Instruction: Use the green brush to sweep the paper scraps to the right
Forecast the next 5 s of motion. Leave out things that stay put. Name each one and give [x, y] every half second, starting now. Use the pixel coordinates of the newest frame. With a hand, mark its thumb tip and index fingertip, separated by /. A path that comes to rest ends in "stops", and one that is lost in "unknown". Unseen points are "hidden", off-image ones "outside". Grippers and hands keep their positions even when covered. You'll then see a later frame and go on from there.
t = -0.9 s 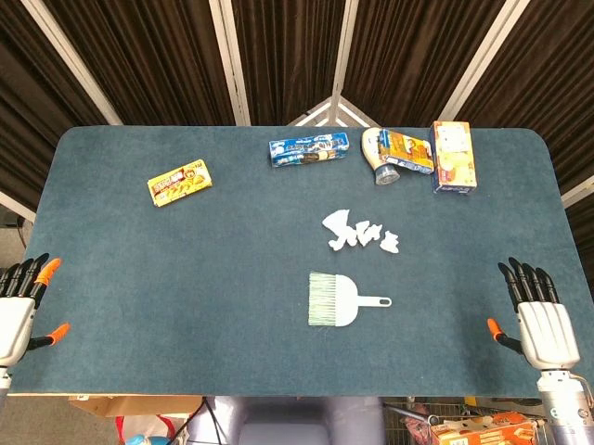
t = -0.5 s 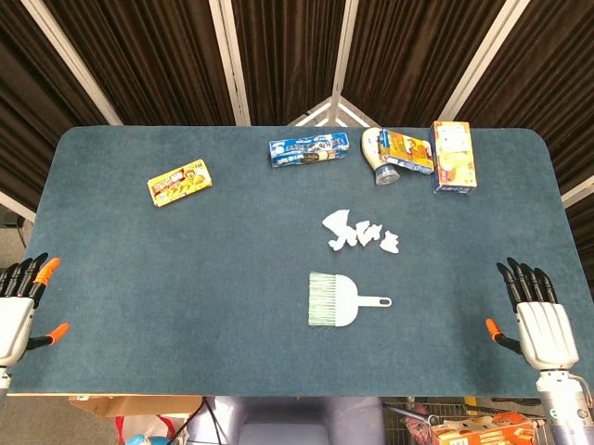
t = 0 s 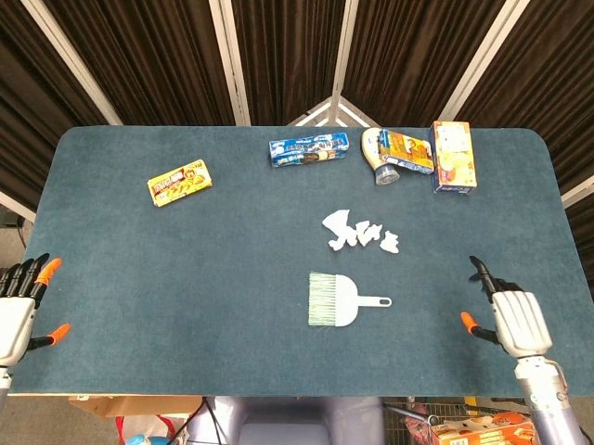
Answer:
green hand brush: [345, 299] [345, 299] [345, 299] [345, 299] [345, 299] [345, 298] [346, 285] [343, 260] [373, 234] [452, 220] [407, 230]
large white paper scrap: [339, 228] [339, 228] [339, 228] [339, 228] [339, 228] [339, 228] [339, 228] [339, 228] [349, 226] [404, 214] [408, 218]
crumpled white paper scrap: [361, 234] [361, 234] [361, 234] [361, 234] [361, 234] [361, 234] [361, 234] [361, 234] hidden [394, 228] [396, 228]
small white paper scrap: [373, 232] [373, 232] [373, 232] [373, 232] [373, 232] [373, 232] [373, 232] [373, 232] hidden [404, 233] [404, 234]
right robot hand: [462, 312]/[471, 257] [409, 316]/[405, 285] [378, 315]/[373, 295] [367, 310]/[365, 290] [369, 308]/[367, 291] [369, 306]/[368, 291] [369, 291]/[368, 275] [365, 264]/[363, 247] [396, 239]/[393, 222] [482, 225]/[479, 208] [433, 233]/[428, 216]

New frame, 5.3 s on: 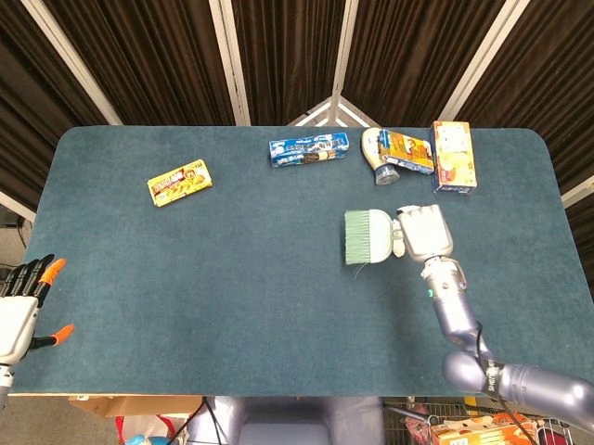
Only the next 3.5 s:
green hand brush: [381, 235] [406, 238] [449, 223] [430, 237] [366, 271] [333, 276] [349, 256] [356, 255]
large white paper scrap: [411, 220] [413, 220] [428, 218] [438, 217] stops
crumpled white paper scrap: [397, 228] hidden [423, 221] [411, 215] [404, 213] stops
small white paper scrap: [404, 235] hidden [424, 233] stops
small white paper scrap: [398, 247] hidden [428, 257] stops
right robot hand: [404, 238]/[397, 221] [426, 241]/[420, 225] [472, 228]/[468, 210] [456, 244]/[452, 223] [392, 276]/[388, 256] [357, 291]/[350, 260] [386, 289]/[375, 239] [418, 289]/[407, 241]

